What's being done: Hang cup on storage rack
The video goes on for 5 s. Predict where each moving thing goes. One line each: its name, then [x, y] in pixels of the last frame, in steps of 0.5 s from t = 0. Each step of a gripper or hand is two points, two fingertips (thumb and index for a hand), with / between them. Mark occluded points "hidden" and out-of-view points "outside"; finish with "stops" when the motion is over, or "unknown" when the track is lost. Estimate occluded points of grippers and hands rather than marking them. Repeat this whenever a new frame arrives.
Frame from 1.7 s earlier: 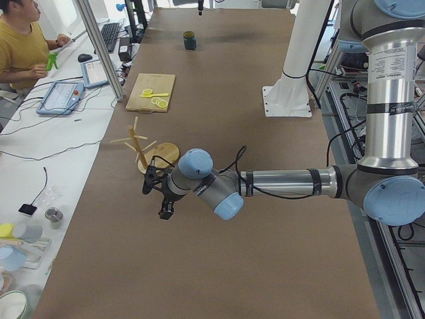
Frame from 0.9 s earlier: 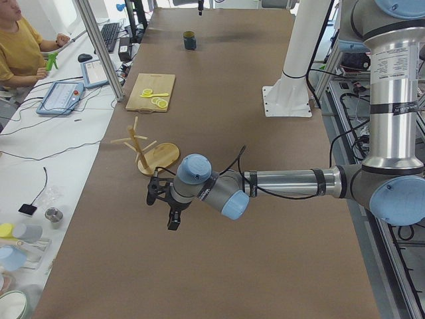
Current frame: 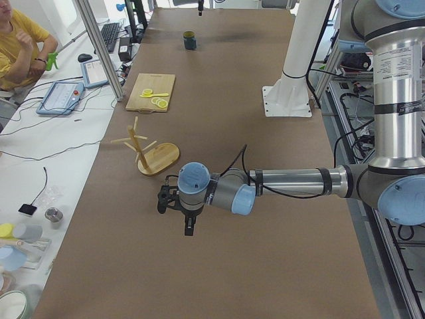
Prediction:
dark teal cup with yellow interior: [190, 41] [190, 41] [190, 41] [190, 41] [190, 41] [195, 50] [201, 62] [206, 75] [208, 88] [209, 95] [209, 96]
hand on the left: [17, 33]/[12, 23] [16, 26]/[9, 18] [15, 19]/[6, 13] [16, 20]/[9, 14] [18, 21]/[12, 14] [18, 23]/[12, 17] [17, 25]/[10, 19] [16, 27]/[8, 21] stops
robot's left gripper: [189, 230]/[192, 206] [192, 229]/[195, 206] [192, 226]/[195, 203] [192, 225]/[194, 202] [192, 225]/[195, 202] [189, 222]/[193, 199] [187, 195]/[192, 173] [187, 152]/[197, 134] [188, 115]/[199, 102] [190, 106]/[201, 94] [194, 107]/[204, 96]
robot's right gripper: [200, 18]/[202, 13] [193, 24]/[195, 19] [189, 32]/[191, 27] [190, 37]/[193, 33] [191, 37]/[192, 36] [188, 37]/[188, 37] [196, 52]/[196, 52] [206, 74]/[207, 73] [208, 86]/[208, 86] [208, 90]/[208, 89] [210, 90]/[210, 90]

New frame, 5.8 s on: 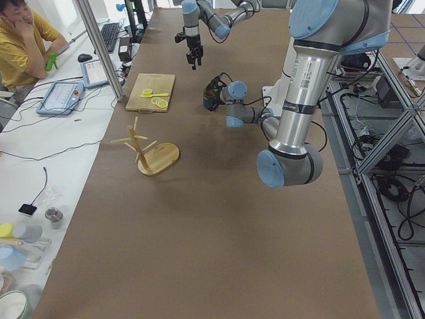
dark teal cup with yellow interior: [210, 98] [210, 98] [210, 98] [208, 97] [205, 93] [202, 89] [181, 94] [148, 107] [136, 112] [136, 114] [136, 115]
hand on the left: [15, 27]/[5, 19] [15, 28]/[8, 20] [15, 27]/[12, 21] [16, 26]/[17, 20] [18, 25]/[18, 18] [21, 24]/[20, 15] [23, 23]/[22, 14] [25, 22]/[25, 13] [26, 22]/[27, 14] stops
robot's left gripper: [210, 107]/[220, 96] [216, 109]/[225, 99] [212, 109]/[221, 99] [211, 110]/[218, 103] [214, 108]/[217, 105] [213, 101]/[215, 98] [195, 88]/[196, 85] [161, 98]/[160, 94] [151, 109]/[149, 105] [149, 104]/[146, 101] [146, 109]/[142, 108]
robot's right gripper: [193, 73]/[198, 68] [189, 48]/[192, 44] [191, 32]/[193, 27] [191, 29]/[194, 24] [191, 29]/[193, 23] [191, 29]/[193, 23] [190, 29]/[193, 23] [190, 27]/[192, 21] stops

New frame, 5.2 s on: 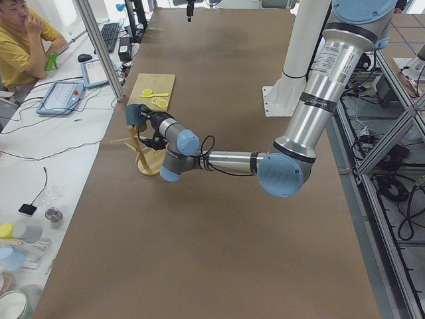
hand on the left: [26, 23]/[31, 15] [23, 22]/[29, 15] [23, 22]/[26, 15] [22, 23]/[22, 15] [21, 23]/[20, 15] [21, 23]/[19, 15] [21, 23]/[19, 15] [21, 23]/[19, 15] [21, 23]/[19, 15] [23, 30]/[22, 24] [29, 43]/[30, 42]
robot's left gripper: [146, 109]/[142, 108] [154, 111]/[138, 104] [158, 111]/[141, 105] [160, 113]/[144, 107] [170, 117]/[154, 109] [172, 141]/[163, 124] [154, 182]/[156, 159] [146, 221]/[156, 201] [168, 216]/[174, 195] [183, 214]/[186, 193] [183, 214]/[186, 193]
robot's right gripper: [189, 25]/[191, 19] [189, 25]/[191, 20] [189, 25]/[191, 20] [189, 25]/[191, 20] [189, 25]/[192, 20] [189, 22]/[192, 17] [189, 19]/[192, 13] [192, 16]/[194, 10] [197, 18]/[197, 11] stops

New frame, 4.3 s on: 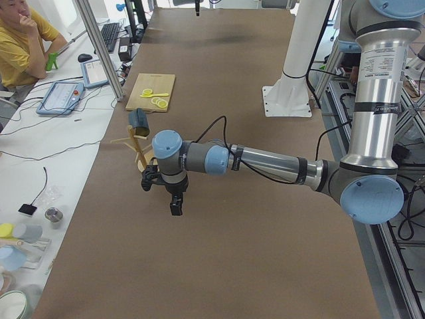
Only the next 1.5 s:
hand on the left: [21, 23]/[19, 15] [26, 36]/[26, 33] [32, 50]/[34, 51] [37, 60]/[41, 66]

